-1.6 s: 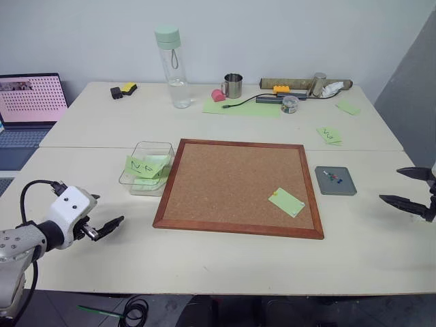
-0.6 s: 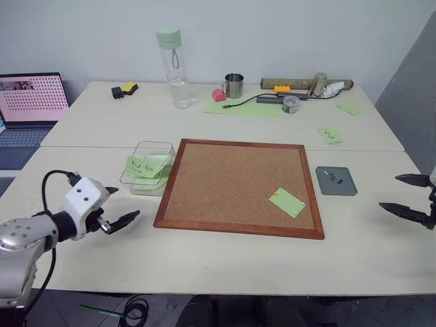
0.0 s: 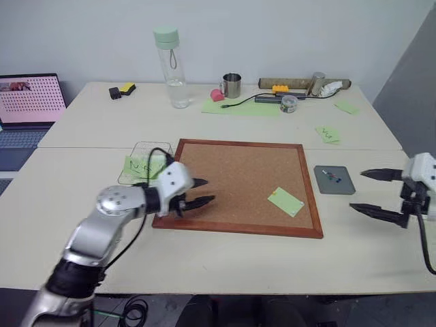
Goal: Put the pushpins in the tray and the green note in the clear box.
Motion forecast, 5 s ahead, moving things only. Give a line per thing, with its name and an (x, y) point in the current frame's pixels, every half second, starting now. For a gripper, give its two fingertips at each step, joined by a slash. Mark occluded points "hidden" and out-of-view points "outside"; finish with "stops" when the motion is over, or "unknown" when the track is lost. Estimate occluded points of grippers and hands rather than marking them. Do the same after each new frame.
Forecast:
yellow pushpin: (275, 193) (275, 193) (275, 193) (278, 191) (292, 182) (306, 172) (333, 170) (335, 178) hidden hidden hidden
left gripper: (215, 197)/(208, 182) (224, 197)/(219, 187) (232, 196)/(229, 191) (237, 196)/(235, 194) stops
right gripper: (349, 204)/(360, 174) (319, 202)/(327, 176) (289, 200)/(295, 178) (275, 195)/(278, 181) (290, 184)/(292, 174) (304, 173)/(305, 168) (331, 171)/(333, 167) (329, 182)/(337, 170) (309, 201)/(316, 185) (300, 207)/(304, 197) (301, 204)/(302, 201)

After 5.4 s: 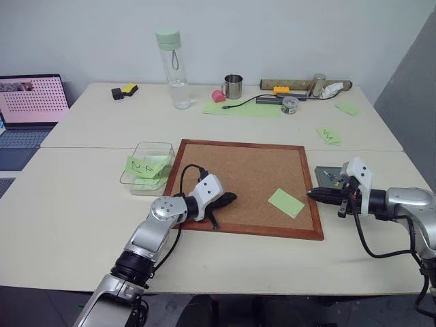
white pushpin: (309, 194) (337, 184) hidden hidden (336, 184) hidden hidden hidden hidden hidden hidden
white pushpin: (294, 214) (294, 214) (294, 214) (294, 214) (294, 214) (291, 200) (287, 183) (279, 176) (273, 176) (281, 173) (316, 169)
green paper note: (287, 202) (287, 202) (287, 202) (287, 202) (287, 202) (284, 187) (279, 169) (271, 161) (264, 161) (265, 162) (258, 164)
left gripper: (237, 197)/(235, 195) (237, 197)/(235, 195) (237, 197)/(234, 195) (236, 197)/(234, 195) (236, 197)/(234, 195) (243, 194)/(240, 192) (251, 191)/(247, 189) (263, 171)/(259, 172) (270, 159)/(266, 160) (270, 164)/(267, 165) (263, 166)/(261, 166)
right gripper: (307, 195)/(307, 192) (336, 185)/(337, 182) (321, 200)/(327, 186) (298, 214)/(303, 200) (290, 216)/(292, 208) (287, 202)/(287, 198) (283, 185)/(284, 181) (275, 178)/(276, 174) (269, 178)/(270, 174) (277, 175)/(277, 171) (314, 171)/(314, 167)

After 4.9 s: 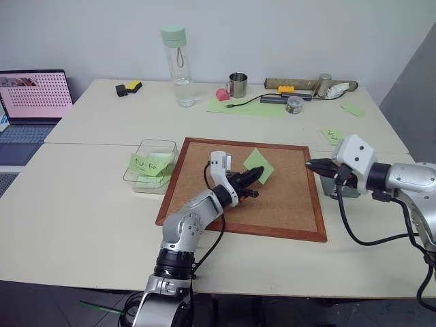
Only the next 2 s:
white pushpin: (308, 163) (341, 184) hidden (339, 189) (339, 189)
green paper note: (259, 166) (250, 158) (226, 150) (161, 142) (152, 159)
left gripper: (264, 168)/(262, 168) (255, 159)/(253, 160) (232, 150)/(229, 152) (166, 144)/(163, 146) (158, 145)/(141, 145)
right gripper: (305, 166)/(305, 162) (336, 185)/(338, 178) (316, 181)/(323, 160) (287, 175)/(293, 147) (280, 174)/(286, 146)

